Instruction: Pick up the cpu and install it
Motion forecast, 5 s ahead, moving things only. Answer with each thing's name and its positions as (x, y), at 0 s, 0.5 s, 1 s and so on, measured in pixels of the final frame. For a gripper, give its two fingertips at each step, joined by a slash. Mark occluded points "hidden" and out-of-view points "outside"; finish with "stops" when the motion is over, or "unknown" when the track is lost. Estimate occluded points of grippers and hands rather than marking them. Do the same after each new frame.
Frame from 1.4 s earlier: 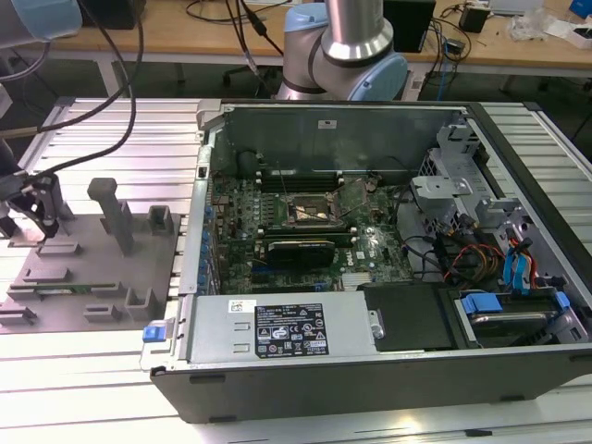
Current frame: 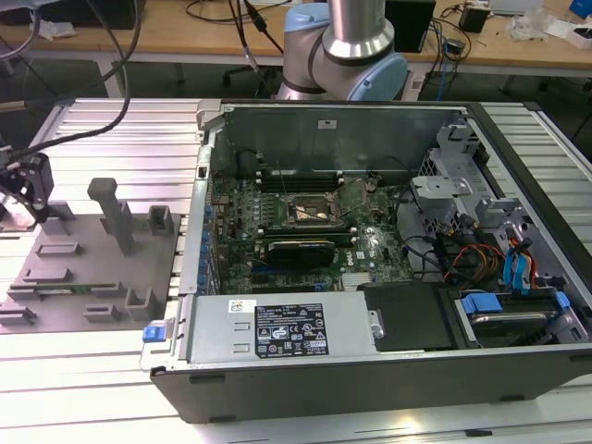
square silver CPU chip: (18, 220) (13, 211) (8, 202) (4, 193) (0, 186) hidden hidden hidden hidden hidden hidden
gripper: (48, 221)/(12, 222) (44, 216)/(8, 217) (38, 206)/(1, 207) (27, 189)/outside (26, 187)/outside (19, 178)/outside (12, 167)/outside (5, 157)/outside outside outside (4, 143)/outside

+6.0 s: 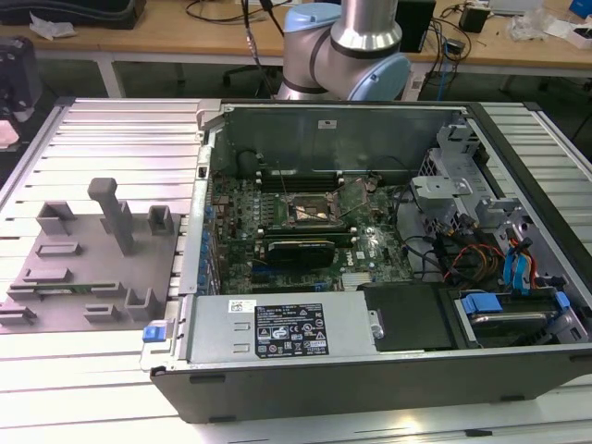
square silver CPU chip: (0, 137) (19, 137) (38, 136) (56, 136) (70, 136) (84, 136) (106, 136) (136, 136) (161, 135) (191, 135) (219, 135)
gripper: (37, 143)/outside (57, 143)/(14, 143) (74, 143)/(32, 143) (91, 143)/(48, 143) (104, 143)/(62, 143) (119, 142)/(77, 143) (142, 142)/(101, 143) (166, 142)/(124, 142) (190, 142)/(149, 142) (213, 142)/(173, 142) (244, 141)/(204, 142)

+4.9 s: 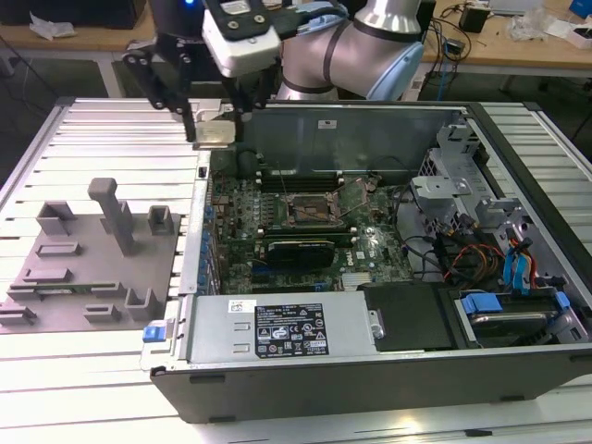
square silver CPU chip: (215, 135) (236, 135) (257, 135) (280, 135) (300, 135) (315, 136) (317, 141) (319, 147) (322, 153) (324, 159) (323, 164)
gripper: (240, 142)/(200, 142) (263, 141)/(223, 142) (285, 141)/(246, 142) (304, 141)/(265, 141) (321, 141)/(283, 141) (332, 141)/(294, 141) (334, 147)/(297, 147) (339, 154)/(302, 155) (342, 161)/(306, 161) (341, 165)/(306, 166) (340, 169)/(305, 170)

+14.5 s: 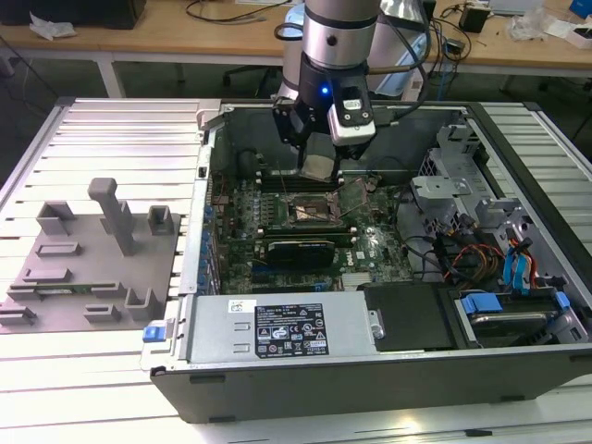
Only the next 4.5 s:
gripper: (332, 174)/(304, 167) (333, 175)/(305, 167) (333, 177)/(306, 166) (333, 178)/(308, 165) (332, 179)/(309, 164) (332, 180)/(311, 164) (331, 182)/(313, 164) (330, 183)/(315, 164) stops

